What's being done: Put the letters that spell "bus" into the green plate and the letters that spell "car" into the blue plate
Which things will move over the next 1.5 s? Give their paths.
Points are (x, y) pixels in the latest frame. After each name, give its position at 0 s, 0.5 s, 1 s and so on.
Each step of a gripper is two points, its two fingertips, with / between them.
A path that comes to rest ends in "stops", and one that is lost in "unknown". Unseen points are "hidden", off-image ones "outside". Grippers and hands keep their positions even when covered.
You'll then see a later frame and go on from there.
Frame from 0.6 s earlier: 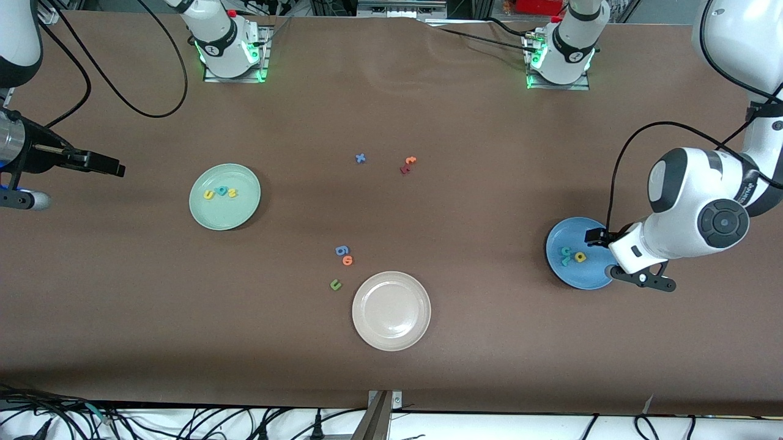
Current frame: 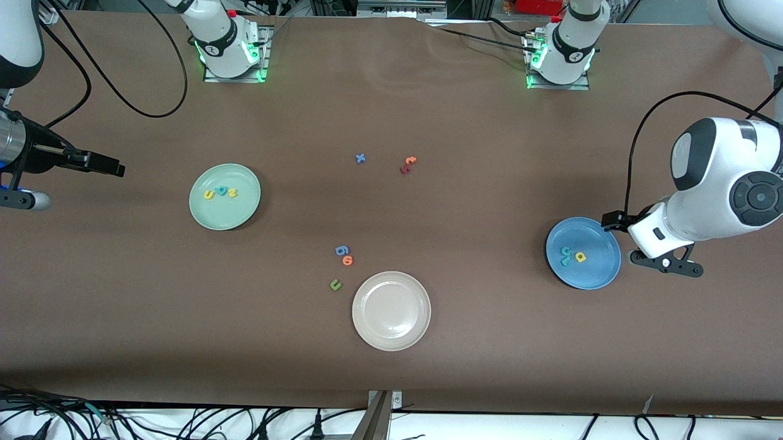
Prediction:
robot's left gripper: (607, 227)/(647, 236) (619, 212)/(662, 220) (642, 171)/(689, 177) (657, 153)/(707, 158)

